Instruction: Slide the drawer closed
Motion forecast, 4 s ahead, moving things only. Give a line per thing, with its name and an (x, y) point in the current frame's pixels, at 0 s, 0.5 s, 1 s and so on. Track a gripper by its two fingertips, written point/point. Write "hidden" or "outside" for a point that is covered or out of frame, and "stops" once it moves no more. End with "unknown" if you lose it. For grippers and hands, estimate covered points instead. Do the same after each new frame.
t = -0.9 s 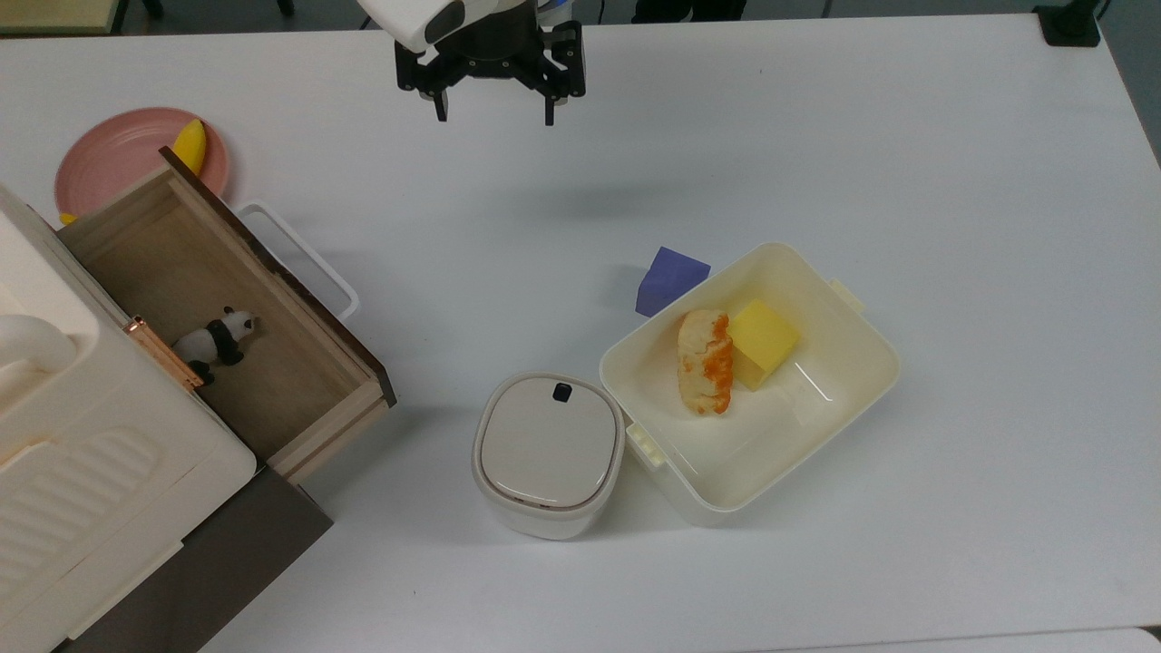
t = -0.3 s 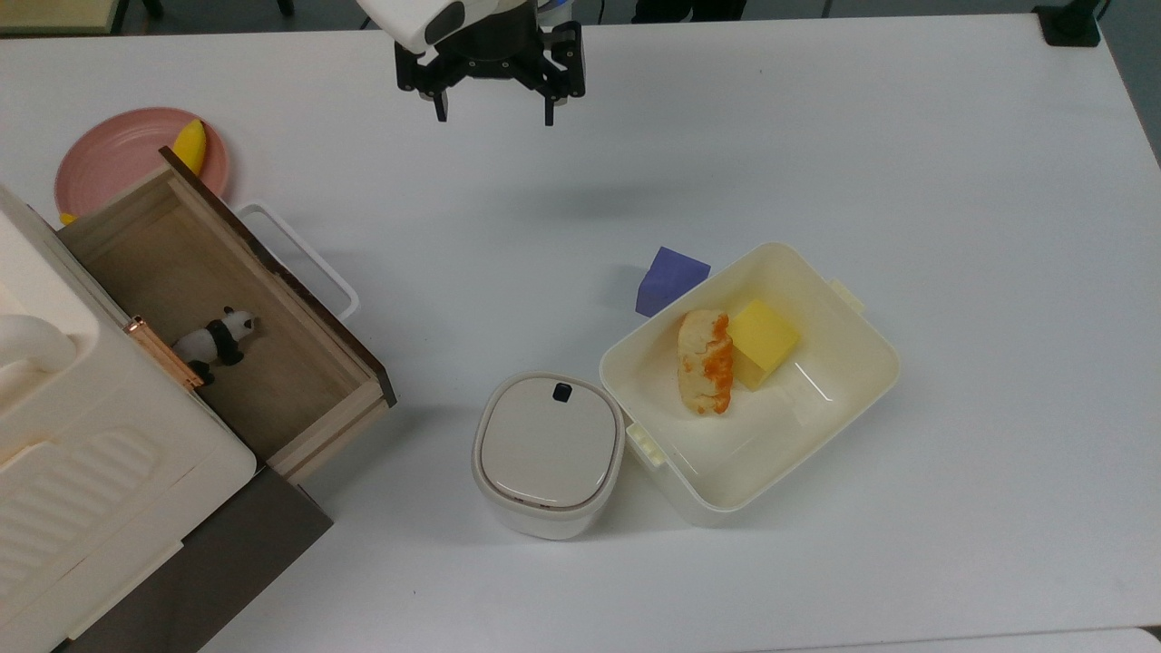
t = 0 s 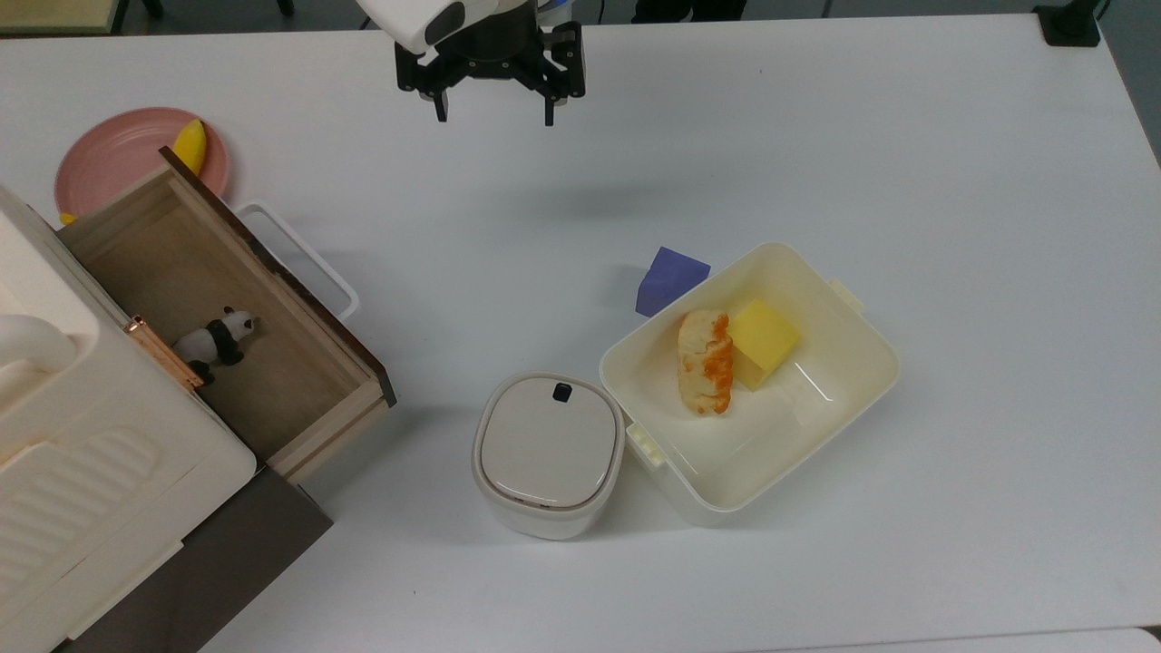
wooden drawer with white handle: (214, 328) (214, 328) (214, 328) (214, 329) (193, 340) (103, 406) stops
gripper: (447, 115)/(545, 119) (457, 142)/(554, 144) (479, 166)/(539, 169) (440, 233)/(440, 234) (334, 295)/(334, 295) (218, 338)/(219, 338) (330, 293)/(336, 296) (461, 164)/(545, 168) unknown

